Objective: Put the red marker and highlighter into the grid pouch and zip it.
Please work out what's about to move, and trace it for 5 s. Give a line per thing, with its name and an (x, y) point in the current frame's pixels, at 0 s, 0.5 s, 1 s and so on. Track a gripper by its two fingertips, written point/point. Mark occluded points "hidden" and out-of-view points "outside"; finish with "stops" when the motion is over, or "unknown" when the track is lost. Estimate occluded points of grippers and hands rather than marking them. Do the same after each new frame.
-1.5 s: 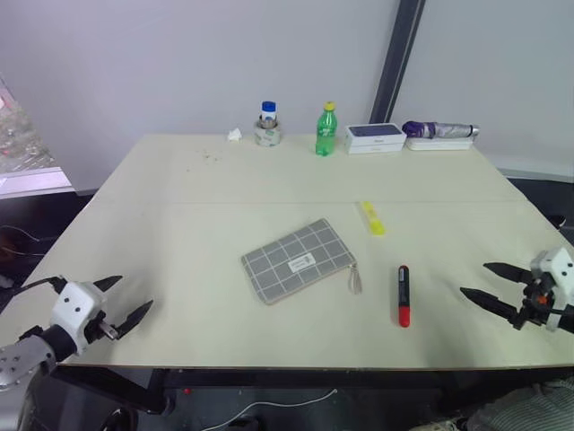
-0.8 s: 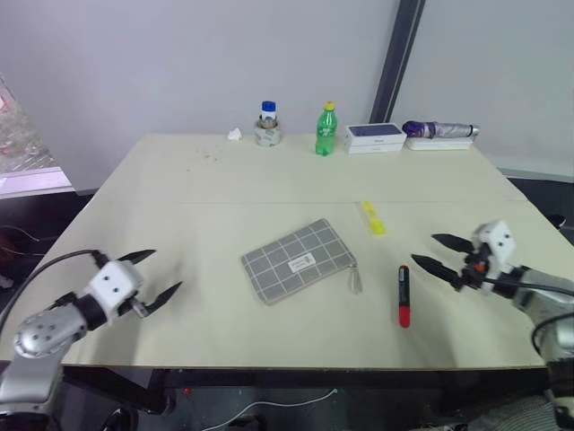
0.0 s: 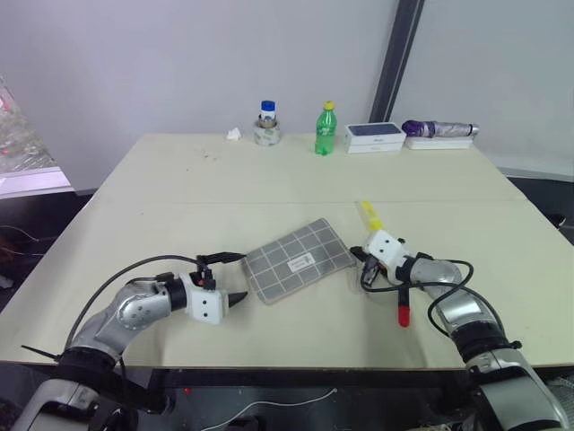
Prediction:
gray grid pouch: (299, 260) (295, 260) (290, 259) (283, 257) (280, 254) (281, 255) (286, 257) (287, 254) (274, 244) (274, 229) (279, 225)
yellow highlighter: (372, 218) (372, 218) (372, 218) (372, 218) (372, 218) (372, 218) (372, 218) (372, 218) (372, 218) (370, 217) (358, 212)
left gripper: (247, 256)/(248, 292) (259, 263)/(259, 285) (271, 270)/(269, 279) (271, 272)/(267, 275) (270, 269)/(266, 273) (271, 269)/(267, 273) (275, 271)/(272, 275) (278, 268)/(274, 272) (263, 256)/(262, 261) (255, 244)/(257, 247) (256, 241)/(259, 245)
right gripper: (352, 249)/(350, 251) (347, 248)/(345, 251) (343, 246)/(341, 251) (351, 230)/(335, 251) (346, 259)/(326, 280) (319, 274)/(315, 279) (286, 292)/(282, 298) (286, 287)/(281, 299) (328, 249)/(316, 279) (361, 211)/(339, 222) (357, 211)/(341, 220)

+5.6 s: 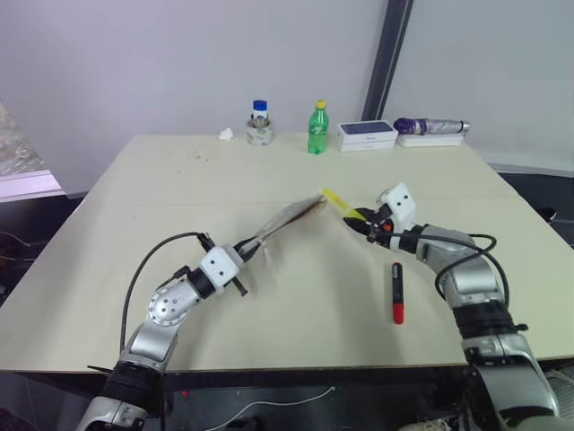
gray grid pouch: (284, 221) (284, 230) (285, 229) (286, 234) (287, 245) (287, 257) (275, 249) (274, 251) (277, 251) (280, 252) (286, 256)
yellow highlighter: (344, 207) (335, 223) (335, 227) (332, 235) (312, 249) (292, 263) hidden hidden hidden hidden hidden
black marker with red cap: (404, 296) (404, 296) (404, 296) (404, 296) (404, 296) (404, 296) (404, 296) (402, 296) (379, 283) (350, 266) hidden
left gripper: (257, 237)/(261, 242) (253, 239)/(258, 244) (255, 243)/(259, 248) (258, 249)/(262, 255) (264, 258)/(265, 265) (270, 268)/(269, 275) (254, 261)/(253, 268) (258, 266)/(256, 273) (261, 266)/(260, 273) (264, 268)/(262, 275) (271, 271)/(268, 279)
right gripper: (352, 210)/(343, 218) (346, 223)/(337, 235) (347, 228)/(339, 240) (342, 235)/(335, 248) (317, 246)/(310, 260) (291, 258)/(286, 271) (344, 244)/(327, 272) (394, 286)/(371, 286) (388, 289)/(373, 292) (355, 271)/(344, 278) (331, 268)/(324, 275)

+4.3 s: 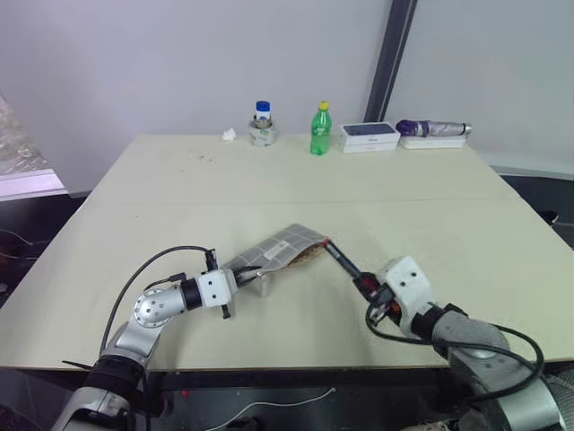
gray grid pouch: (278, 251) (284, 254) (290, 258) (293, 261) (294, 261) (291, 250) (302, 246) (300, 245) (296, 242) stops
black marker with red cap: (350, 266) hidden hidden (294, 258) (291, 258) hidden hidden hidden hidden hidden hidden
left gripper: (262, 267)/(260, 274) (268, 269)/(266, 277) (275, 272)/(271, 281) (279, 271)/(274, 280) (277, 272)/(272, 281) (278, 264)/(274, 271) (291, 255)/(286, 260) (290, 254)/(285, 259) (284, 251)/(280, 256) stops
right gripper: (364, 273)/(352, 279) (340, 269)/(332, 276) (317, 265)/(311, 273) (306, 249)/(293, 275) (331, 219)/(316, 259) (331, 260)/(314, 290) (296, 279)/(279, 297) (283, 273)/(275, 282) (312, 277)/(298, 291) (294, 265)/(277, 278) (303, 260)/(297, 265)

